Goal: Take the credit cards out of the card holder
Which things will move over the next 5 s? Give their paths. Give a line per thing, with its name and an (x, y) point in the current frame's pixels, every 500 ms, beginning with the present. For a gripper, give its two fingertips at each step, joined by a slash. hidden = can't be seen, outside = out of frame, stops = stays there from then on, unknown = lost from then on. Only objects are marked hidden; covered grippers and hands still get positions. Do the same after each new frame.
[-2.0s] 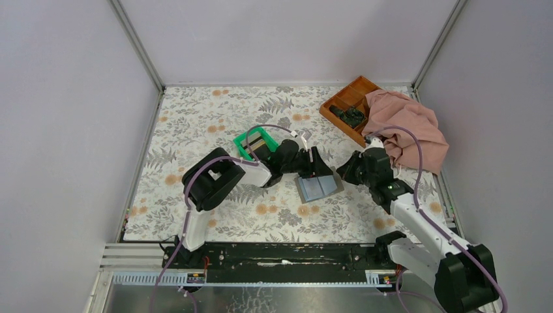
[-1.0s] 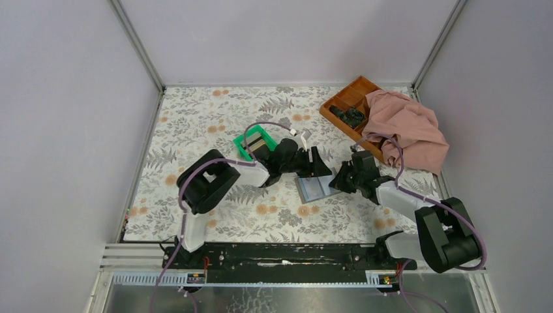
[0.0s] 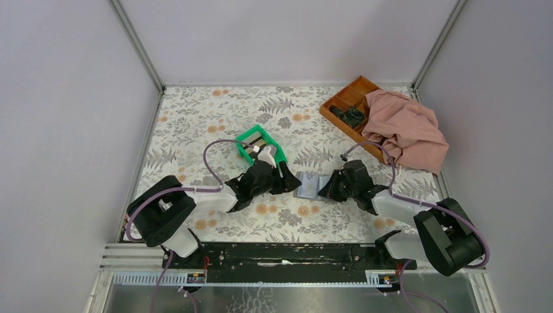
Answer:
robot's left gripper: (290, 184)/(301, 183) (305, 176)/(316, 177) (301, 178)/(312, 180) (303, 182)/(313, 183) (309, 183)/(319, 184) (312, 181)/(322, 181) (314, 178)/(324, 178) (324, 185)/(333, 186) (320, 184)/(329, 185) (317, 177)/(326, 179) (316, 184)/(326, 186)
robot's right gripper: (319, 192)/(319, 192) (324, 184)/(324, 184) (328, 186)/(328, 186) stops

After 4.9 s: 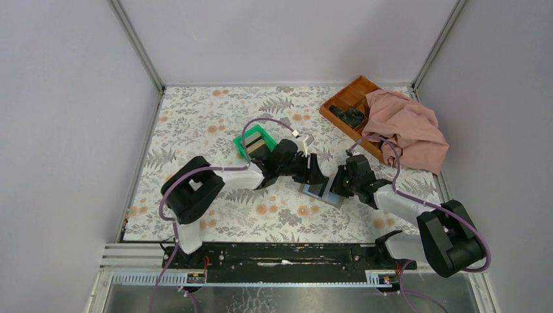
robot's left gripper: (316, 179)/(326, 181) (322, 186)/(331, 188) (308, 175)/(318, 176) (305, 185)/(313, 186) (308, 186)/(312, 186) (310, 184)/(315, 185) (312, 190)/(316, 190) (311, 189)/(315, 189) stops

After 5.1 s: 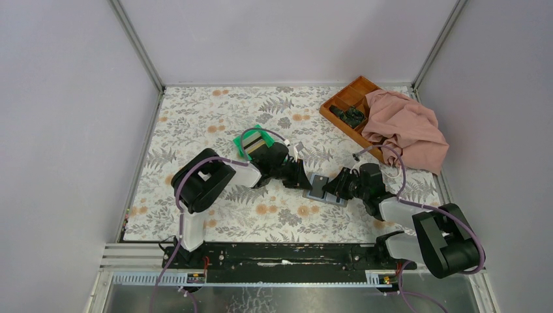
black credit card: (319, 187) (319, 186) (318, 185) (318, 185) (319, 184) (322, 184) (327, 183) (332, 182) (338, 181) (328, 189) (319, 198)
robot's right gripper: (323, 187)/(325, 187) (323, 186)/(325, 187) (320, 186)/(324, 187) (317, 184)/(321, 185) (316, 184)/(319, 185) (320, 184)/(323, 185) (324, 185)/(327, 185) (330, 185)/(331, 185) (338, 182)/(338, 182) (329, 185)/(329, 185) (320, 199)/(320, 199)

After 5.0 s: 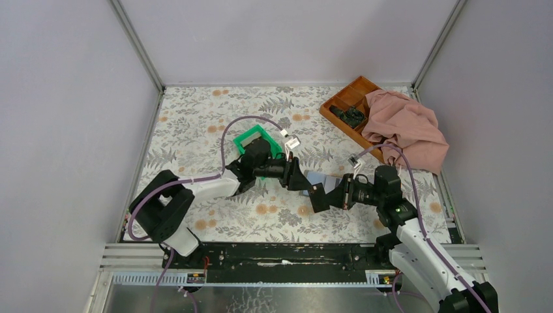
black credit card: (319, 198) (317, 200) (312, 196) (309, 187) (308, 183) (307, 185) (304, 195) (300, 204) (299, 206) stops
robot's left gripper: (310, 184)/(314, 188) (315, 199)/(315, 199) (309, 195)/(309, 195) (303, 185)/(303, 185) (303, 181)/(303, 181) (304, 182)/(304, 182) (305, 180)/(306, 187) (306, 180)/(306, 189) (303, 198)/(302, 202) (303, 205)/(302, 208) (302, 207)/(302, 208)
robot's right gripper: (320, 199)/(320, 199) (318, 203)/(318, 203) (322, 194)/(326, 190) (320, 186)/(322, 183) (319, 188)/(320, 187) (319, 187)/(319, 186) (319, 191)/(319, 191) (312, 206)/(312, 206) stops

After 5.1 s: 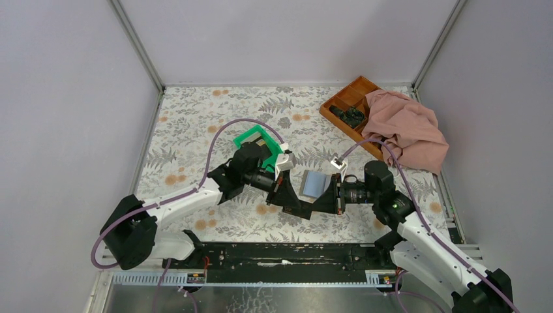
robot's left gripper: (302, 208)/(302, 209) (301, 210)/(301, 210) (302, 199)/(300, 212) (305, 190)/(303, 201) (301, 199)/(300, 204) stops

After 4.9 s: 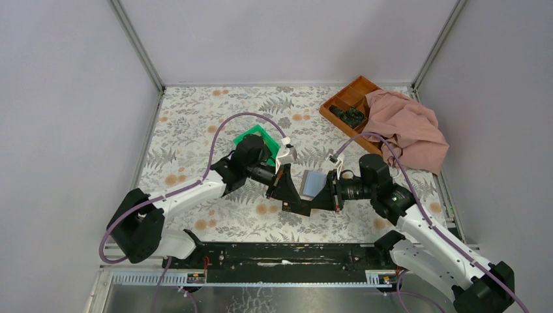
black credit card: (296, 207) (290, 187) (272, 152) (262, 146) (258, 140) (259, 145) (263, 153) stops
robot's left gripper: (301, 203)/(301, 203) (297, 187)/(297, 187) (275, 145)/(275, 145) (266, 139)/(266, 139) (261, 134)/(261, 134) (261, 140)/(261, 140) (257, 137)/(261, 139) (279, 141)/(286, 147) (308, 163)/(308, 163) (306, 175)/(319, 180) (316, 179)/(326, 183)
robot's right gripper: (309, 205)/(309, 205) (310, 200)/(315, 192) (310, 197)/(321, 191) (307, 197)/(318, 191) (307, 197)/(318, 192) (307, 198)/(318, 192) (307, 198)/(318, 192) (328, 183)/(336, 183) (342, 188)/(342, 188) (339, 189)/(339, 189) (336, 188)/(336, 188)

